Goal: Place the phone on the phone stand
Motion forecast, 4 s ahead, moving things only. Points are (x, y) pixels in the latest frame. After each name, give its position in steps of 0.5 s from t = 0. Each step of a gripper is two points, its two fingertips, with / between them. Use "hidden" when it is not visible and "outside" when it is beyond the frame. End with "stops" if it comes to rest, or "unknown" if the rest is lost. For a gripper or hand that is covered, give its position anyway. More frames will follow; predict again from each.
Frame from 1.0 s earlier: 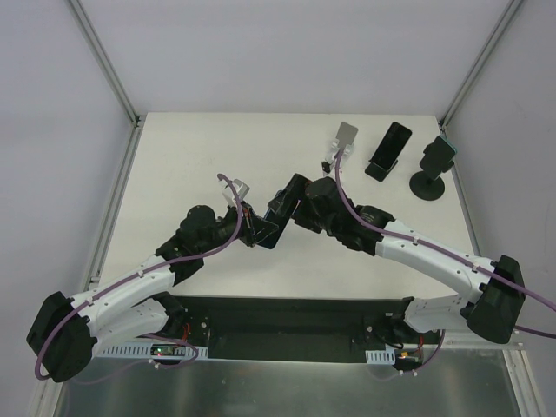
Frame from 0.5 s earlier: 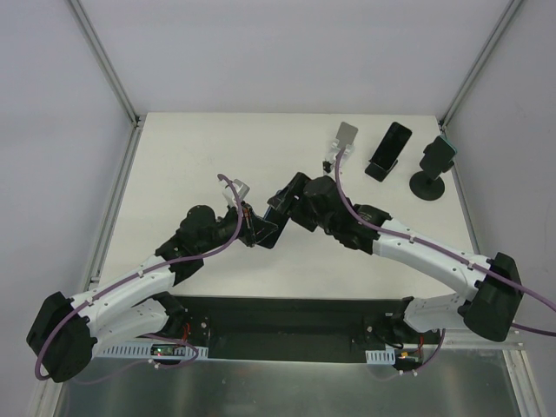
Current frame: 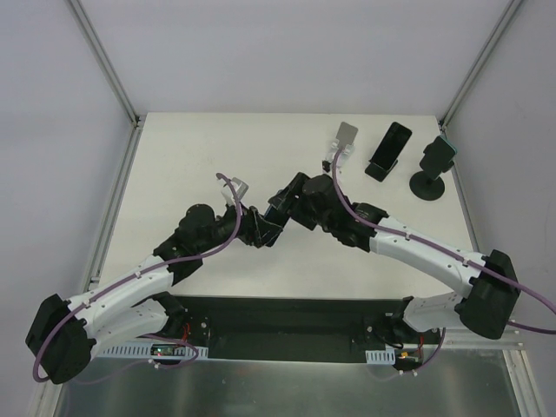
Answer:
black phone: (277, 218) (315, 179) (354, 122) (349, 126) stops
robot's left gripper: (269, 218)/(281, 226) (231, 211)/(253, 216) (228, 215)/(251, 220) (228, 217)/(252, 222) (228, 216)/(252, 221) (227, 215)/(250, 220) (224, 217)/(246, 222) (234, 234)/(253, 237) (238, 235)/(254, 242)
robot's right gripper: (272, 201)/(290, 212) (310, 168)/(332, 173) (347, 107)/(367, 117) (344, 112)/(362, 121) (344, 116)/(362, 126) (343, 118)/(361, 128) (339, 123)/(364, 133) (314, 154)/(347, 150) (329, 249)/(354, 233)

